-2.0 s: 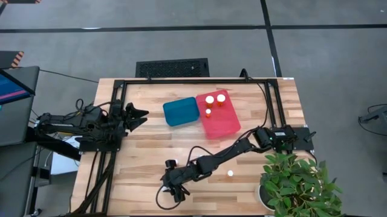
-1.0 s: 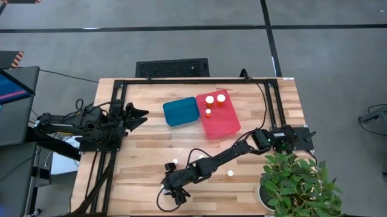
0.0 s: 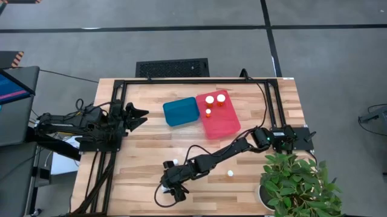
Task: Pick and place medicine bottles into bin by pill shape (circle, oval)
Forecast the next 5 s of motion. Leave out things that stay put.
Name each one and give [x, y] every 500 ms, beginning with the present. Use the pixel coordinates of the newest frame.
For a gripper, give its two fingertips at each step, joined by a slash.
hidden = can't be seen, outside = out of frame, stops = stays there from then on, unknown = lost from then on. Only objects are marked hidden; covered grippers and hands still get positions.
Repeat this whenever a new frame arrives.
small dark bottle with white cap: [166, 190] [165, 190] [165, 190] [165, 189] [164, 187] [164, 165] [190, 128] [220, 113] stops
robot's left gripper: [148, 112]/[147, 119] [148, 112]/[147, 118] [148, 112]/[147, 118] [148, 111]/[147, 118] [148, 111]/[147, 118] [146, 108]/[144, 115] [134, 98]/[131, 107] [133, 95]/[131, 103] [132, 91]/[131, 97] stops
robot's right gripper: [164, 193]/[161, 183] [164, 193]/[161, 183] [164, 192]/[162, 183] [164, 192]/[162, 183] [163, 190]/[162, 185] [158, 170]/[157, 165] [182, 123]/[183, 118] [218, 110]/[221, 107] stops

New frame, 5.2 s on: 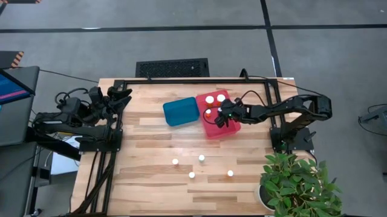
robot's right gripper: [217, 111]/[222, 107] [213, 112]/[219, 105] [211, 115]/[216, 107] [197, 157]/[199, 147] [197, 163]/[199, 152] stops

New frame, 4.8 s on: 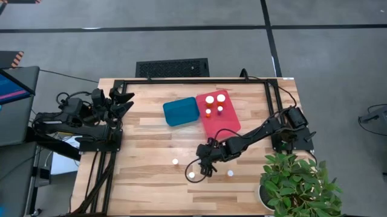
robot's right gripper: [198, 163]/[200, 153] [199, 162]/[202, 152] [200, 160]/[202, 152] [199, 156]/[200, 152] [189, 107]/[190, 103] [185, 105]/[186, 102] [187, 108]/[188, 105] [189, 108]/[191, 104] [189, 108]/[191, 105] [188, 111]/[191, 104] [187, 106]/[191, 99]

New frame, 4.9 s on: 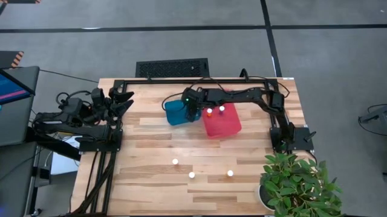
robot's right gripper: [188, 109]/[191, 102] [191, 108]/[195, 101] [216, 145]/[219, 138] [227, 176]/[233, 165] [227, 177]/[234, 167] [228, 177]/[233, 168] [228, 174]/[230, 171] [208, 141]/[210, 137] [190, 106]/[192, 102] stops

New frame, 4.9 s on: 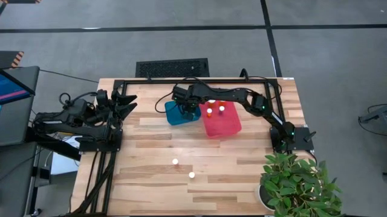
robot's right gripper: [190, 108]/[191, 103] [191, 107]/[192, 103] [192, 108]/[193, 104] [192, 110]/[193, 103] [191, 113]/[193, 105] [189, 109]/[192, 100] [193, 153]/[192, 142] [188, 176]/[186, 165] [191, 179]/[188, 169] stops

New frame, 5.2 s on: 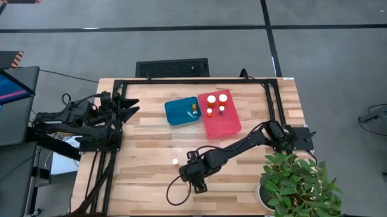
robot's right gripper: [191, 180]/[190, 170] [191, 178]/[190, 172] [191, 172]/[190, 167] [182, 120]/[183, 115] [183, 105]/[184, 101] [185, 107]/[186, 103] [184, 106]/[185, 102] [186, 108]/[186, 104] [186, 107]/[187, 102] [185, 107]/[186, 99] [173, 119]/[174, 109]

